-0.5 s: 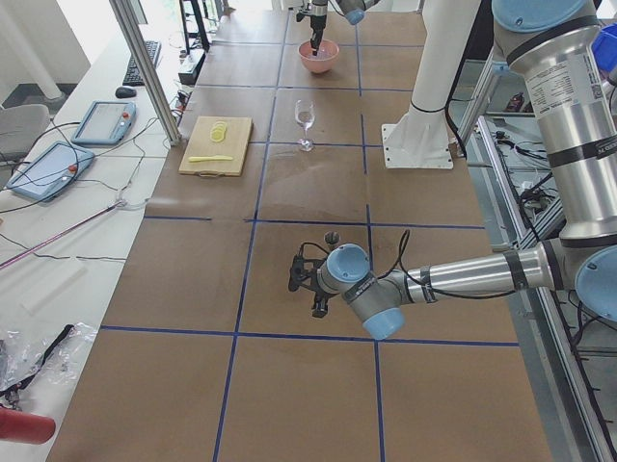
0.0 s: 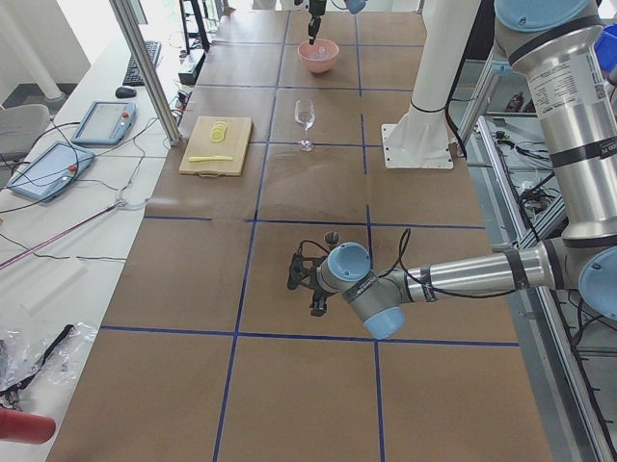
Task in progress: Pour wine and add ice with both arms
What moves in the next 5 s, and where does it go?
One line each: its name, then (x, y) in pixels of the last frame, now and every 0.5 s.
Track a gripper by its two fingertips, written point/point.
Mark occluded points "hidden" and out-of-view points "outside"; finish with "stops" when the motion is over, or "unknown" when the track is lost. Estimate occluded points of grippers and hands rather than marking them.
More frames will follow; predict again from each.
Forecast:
clear ice cube: (311, 43) (313, 60) (314, 76) (314, 90) (307, 97) (304, 105) (304, 112) (305, 119) stops
robot's left gripper: (313, 306)/(318, 276) (307, 313)/(315, 283) (283, 323)/(292, 293) (264, 332)/(274, 301) (269, 336)/(279, 304) (270, 337)/(280, 305) (270, 337)/(280, 305) (269, 335)/(278, 303) (271, 318)/(280, 286) (273, 318)/(281, 285) (280, 330)/(289, 295)
robot's right gripper: (312, 47)/(314, 46) (306, 59)/(308, 58) (309, 79)/(312, 78) (315, 92)/(318, 91) (307, 101)/(310, 100) (303, 104)/(307, 103) (302, 102)/(310, 100) (299, 84)/(311, 81) (287, 53)/(296, 47) (285, 25)/(290, 17) (298, 5)/outside

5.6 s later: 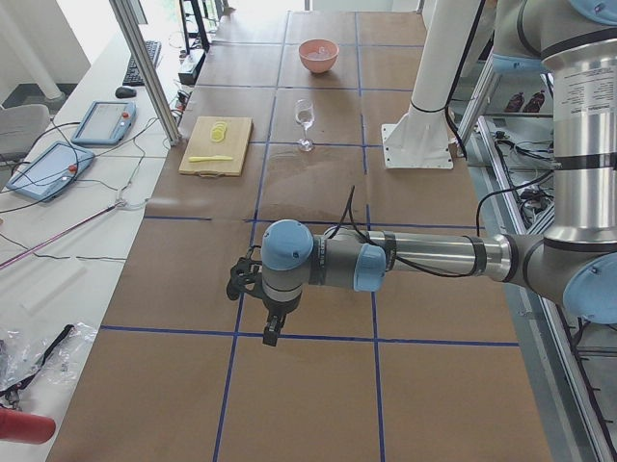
robot's left gripper: (273, 338)/(285, 303) (270, 339)/(282, 304) (289, 347)/(298, 311) (296, 342)/(303, 307) (295, 338)/(302, 304) stops
robot's right gripper: (309, 2)/outside (310, 7)/(307, 0) (310, 9)/(307, 3) (310, 9)/(307, 4) (308, 9)/(305, 3) (304, 9)/(302, 1) (301, 11)/(299, 3) (303, 11)/(302, 2) (306, 11)/(304, 2) stops

